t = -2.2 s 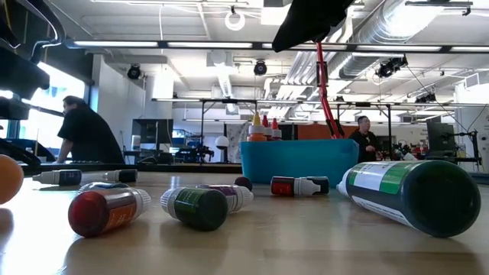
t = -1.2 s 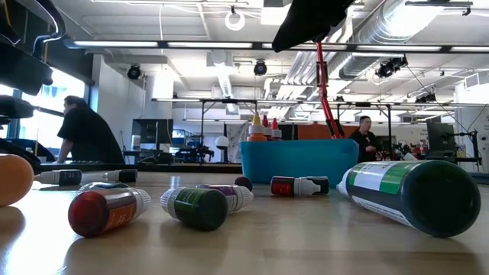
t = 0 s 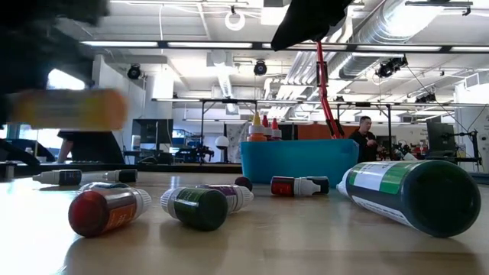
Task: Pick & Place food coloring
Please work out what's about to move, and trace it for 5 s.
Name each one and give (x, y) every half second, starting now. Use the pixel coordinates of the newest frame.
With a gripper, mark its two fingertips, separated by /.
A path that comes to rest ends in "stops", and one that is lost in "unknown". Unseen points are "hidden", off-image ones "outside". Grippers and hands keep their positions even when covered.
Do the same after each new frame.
yellow food coloring bottle: (60, 109) (164, 119) (200, 115) (227, 102) (243, 90) (255, 80) (257, 79) (271, 90) (288, 59) hidden hidden
robot's left gripper: (35, 123)/(10, 123) (139, 129)/(130, 130) (176, 128)/(172, 130) (201, 121)/(199, 121) (218, 112)/(217, 112) (232, 104)/(231, 103) (234, 102)/(233, 102) (233, 102)/(232, 103) (202, 50)/(202, 49) outside outside
robot's right gripper: (272, 46)/(272, 47) (270, 36)/(269, 37) (265, 37)/(264, 40) (251, 75)/(249, 75) (247, 72)/(246, 74) (260, 87)/(257, 86) (259, 86)/(257, 86) (269, 95)/(268, 96) (280, 78)/(282, 77) (320, 24)/(324, 23) outside

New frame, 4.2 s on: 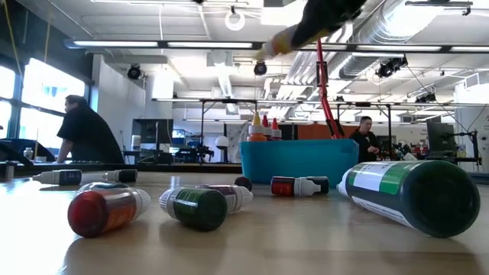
robot's left gripper: (203, 6)/(205, 2) outside outside outside outside outside outside outside outside outside outside
robot's right gripper: (294, 44)/(296, 44) (323, 31)/(329, 30) outside outside outside outside outside outside outside outside outside

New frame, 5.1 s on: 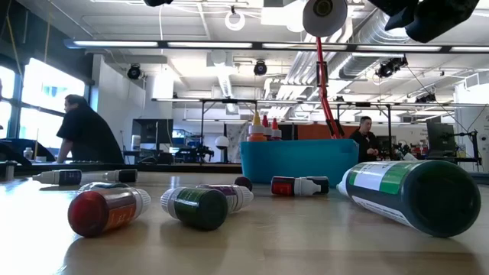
yellow food coloring bottle: hidden hidden (306, 29) (301, 103) (295, 120) (295, 125) (308, 121) (317, 133) (324, 143) (330, 146) (331, 147)
robot's left gripper: outside outside outside (311, 90)/(322, 87) (293, 116)/(305, 113) (299, 116)/(311, 111) (311, 95)/(325, 90) (317, 119)/(332, 116) (331, 125)/(346, 121) (328, 123)/(348, 119) (326, 74)/(347, 67)
robot's right gripper: outside outside (343, 28)/(345, 33) (366, 25)/(366, 31) (367, 20)/(366, 27) (367, 17)/(366, 25) (369, 10)/(366, 19) (369, 10)/(366, 19) (369, 10)/(366, 19) (369, 10)/(366, 19) (368, 17)/(365, 25)

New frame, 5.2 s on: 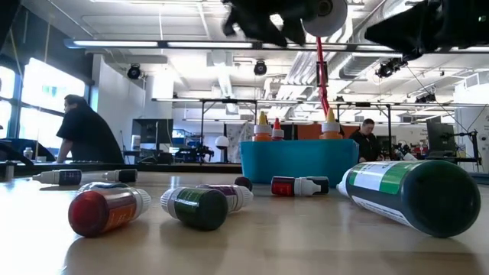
yellow food coloring bottle: (331, 147) (331, 147) (331, 147) (331, 147) (331, 147) (329, 147) (326, 147) (323, 147) (317, 145) (305, 142) (293, 150)
robot's left gripper: (288, 46)/(304, 44) (239, 2)/(244, 2) (231, 2)/(235, 2) (226, 2)/(230, 3) stops
robot's right gripper: (365, 32)/(364, 35) (353, 87)/(353, 87) (337, 126)/(337, 126) (349, 130)/(349, 130) (352, 134)/(352, 134) (338, 123)/(339, 125) (325, 128)/(328, 128) (320, 129)/(323, 130) (312, 121)/(314, 122) (301, 118)/(304, 119) (290, 136)/(293, 136)

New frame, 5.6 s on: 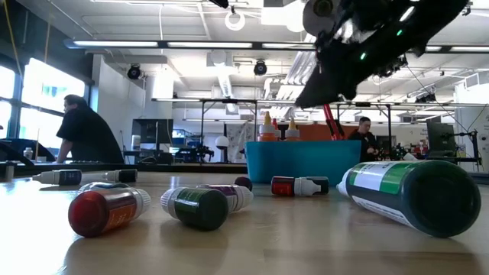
robot's left gripper: (224, 7)/(228, 8) (229, 14)/(232, 15) (228, 21)/(231, 21) (238, 20)/(240, 17) stops
robot's right gripper: (295, 105)/(300, 106) (339, 55)/(336, 73) (341, 78)/(331, 99) (340, 75)/(327, 91) (337, 76)/(325, 91) (334, 78)/(322, 91) (334, 79)/(322, 91) (331, 79)/(320, 91) (310, 82)/(306, 89) (307, 98)/(307, 108) (347, 133)/(346, 146)

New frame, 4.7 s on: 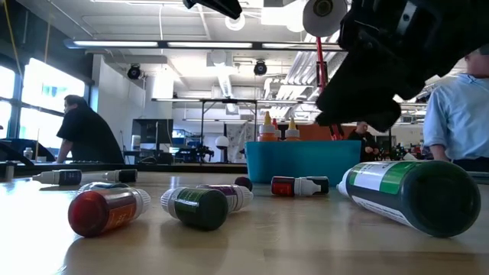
large green food coloring bottle: (410, 196) (410, 196) (410, 196) (417, 190) (410, 192) (407, 193) (405, 193) (405, 193) (405, 193) (403, 194) (398, 196)
robot's left gripper: (239, 18)/(240, 15) (239, 18)/(240, 15) (242, 15)/(244, 12) (228, 28)/(229, 26) (218, 35)/(218, 33) (192, 51)/(193, 50) stops
robot's right gripper: (316, 106)/(315, 119) (356, 117)/(356, 132) (366, 128)/(380, 145) (354, 167)/(372, 183) (342, 169)/(356, 183) (347, 83)/(352, 99) (392, 118)/(389, 141) (380, 143)/(367, 149) (361, 140)/(355, 151) (368, 137)/(364, 156) (364, 159)/(362, 172)

